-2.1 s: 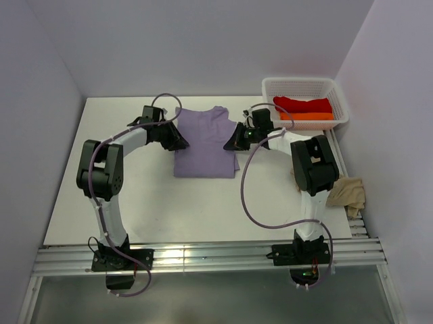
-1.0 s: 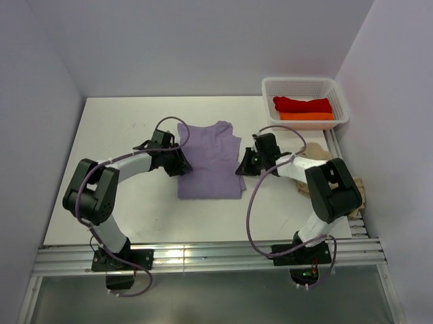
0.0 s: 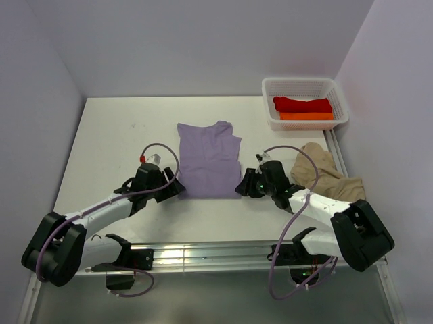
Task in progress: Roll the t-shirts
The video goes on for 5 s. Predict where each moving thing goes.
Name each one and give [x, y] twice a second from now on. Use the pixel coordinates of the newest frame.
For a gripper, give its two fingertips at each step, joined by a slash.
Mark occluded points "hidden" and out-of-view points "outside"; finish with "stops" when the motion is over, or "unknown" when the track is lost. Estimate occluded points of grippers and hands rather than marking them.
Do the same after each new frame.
robot's left gripper: [173, 193]/[185, 188] [174, 191]/[185, 187] [177, 195]/[185, 192] [181, 195]/[181, 195] [181, 194]/[181, 194] [179, 199]/[179, 199] [180, 198]/[180, 198] [180, 186]/[180, 186] [178, 171]/[178, 171] [179, 163]/[179, 163] [180, 159]/[180, 159]
robot's right gripper: [235, 189]/[242, 190] [235, 191]/[240, 192] [236, 194]/[238, 195] [237, 195]/[237, 195] [236, 194]/[236, 194] [239, 198]/[239, 198] [241, 198]/[241, 198] [239, 188]/[239, 188] [238, 171]/[238, 171] [236, 163]/[236, 163] [236, 162]/[236, 162]

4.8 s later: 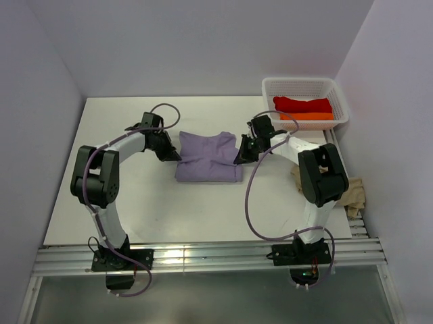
purple t-shirt: [208, 159] [209, 158] [211, 159] [213, 162] [213, 163] [213, 163] [214, 162] [213, 162] [203, 168] [196, 173] [197, 176]
robot's left gripper: [180, 159]/[180, 159] [181, 158]/[181, 158] [181, 158]/[181, 158] [175, 156]/[179, 154] [169, 144]/[178, 139] [172, 182]/[182, 173] [173, 177]/[184, 165] [162, 177]/[172, 164] [155, 182]/[163, 167] [156, 181]/[164, 167] [163, 185]/[170, 173]
robot's right gripper: [235, 163]/[235, 163] [237, 165]/[237, 165] [240, 170]/[240, 170] [239, 174]/[245, 175] [234, 167]/[246, 168] [214, 179]/[229, 169] [210, 189]/[223, 173] [213, 185]/[221, 174] [206, 184]/[206, 184] [193, 193]/[194, 192] [192, 193]/[193, 192]

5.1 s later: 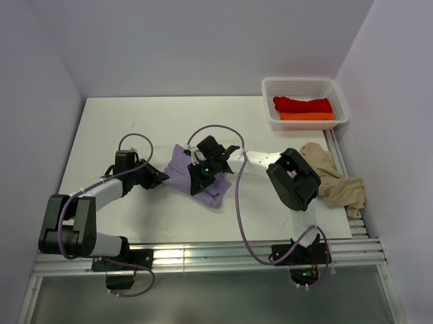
robot's left gripper: [166, 179]/[168, 176] [174, 173]/[174, 173] [170, 164]/[170, 164] [171, 164]/[171, 164] [172, 163]/[172, 163] [172, 162]/[172, 162] [170, 163]/[172, 161] [159, 154]/[167, 146] [166, 178]/[175, 170] [167, 175]/[180, 164] [169, 172]/[181, 161]
robot's right gripper: [192, 194]/[193, 194] [189, 200]/[190, 199] [185, 200]/[193, 199] [176, 189]/[190, 182] [175, 190]/[188, 179] [177, 188]/[188, 178] [179, 186]/[179, 185] [181, 186]/[182, 186] [186, 186]/[186, 186] stops

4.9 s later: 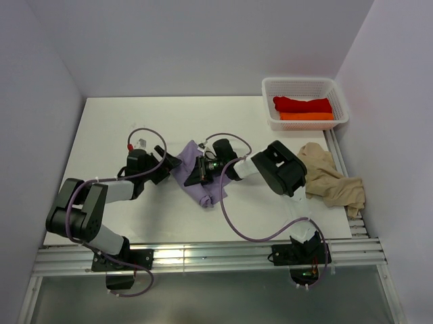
purple t-shirt: [200, 175] [201, 175] [201, 176] [200, 175] [198, 175] [196, 176] [195, 179] [196, 181] stops
robot's left gripper: [169, 172]/[181, 161] [174, 164]/[182, 156] [175, 164]/[179, 160] [175, 162]/[177, 160] [173, 162]/[176, 161] [172, 164]/[175, 162] [171, 166]/[174, 165] [172, 167]/[175, 166] [173, 168]/[176, 167] [174, 170]/[177, 168] [167, 169]/[183, 162]
robot's right gripper: [185, 185]/[186, 186] [185, 184]/[185, 184] [186, 185]/[187, 185] [185, 184]/[192, 186] [194, 193]/[196, 192] [194, 196]/[204, 193] [180, 191]/[196, 179] [181, 195]/[195, 182] [174, 193]/[188, 179] [184, 185]/[186, 183] [186, 189]/[188, 188]

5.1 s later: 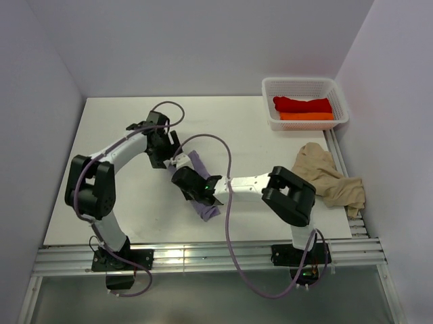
robot's left gripper: [167, 167]/[183, 159] [161, 173]/[177, 163] [166, 178]/[179, 167] [170, 170]/[175, 167] [173, 167]/[173, 167] [170, 167]/[171, 167] [171, 168]/[172, 168] [173, 170]/[173, 170] [169, 168]/[178, 164] [162, 168]/[177, 157] [163, 174]/[174, 164]
robot's right gripper: [186, 189]/[189, 187] [187, 185]/[189, 185] [186, 186]/[188, 186] [186, 186]/[188, 186] [187, 186]/[193, 186] [196, 191]/[207, 185] [202, 201]/[202, 201] [202, 205]/[202, 204] [204, 206]/[205, 206] [206, 207]/[207, 206] [215, 204]/[216, 203]

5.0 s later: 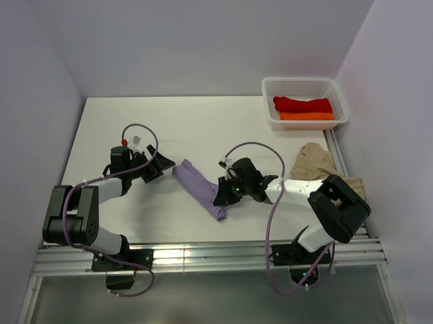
purple t-shirt: [200, 190] [201, 189] [202, 189] [202, 188] [206, 186] [207, 183] [207, 183] [207, 182] [209, 178] stops
robot's left gripper: [163, 173]/[174, 164] [169, 166]/[170, 165] [171, 168]/[171, 168] [176, 170]/[176, 170] [189, 163]/[189, 163] [189, 162]/[189, 162] [189, 162]/[189, 162] [188, 162]/[188, 162] [182, 162]/[188, 159] [175, 157]/[184, 151] [180, 162]/[189, 156]
robot's right gripper: [215, 203]/[217, 203] [217, 202]/[218, 202] [217, 203]/[218, 202] [216, 202]/[217, 202] [215, 201]/[216, 200] [220, 197]/[235, 194] [221, 199]/[238, 200] [217, 195]/[225, 196] [226, 187]/[227, 187] stops

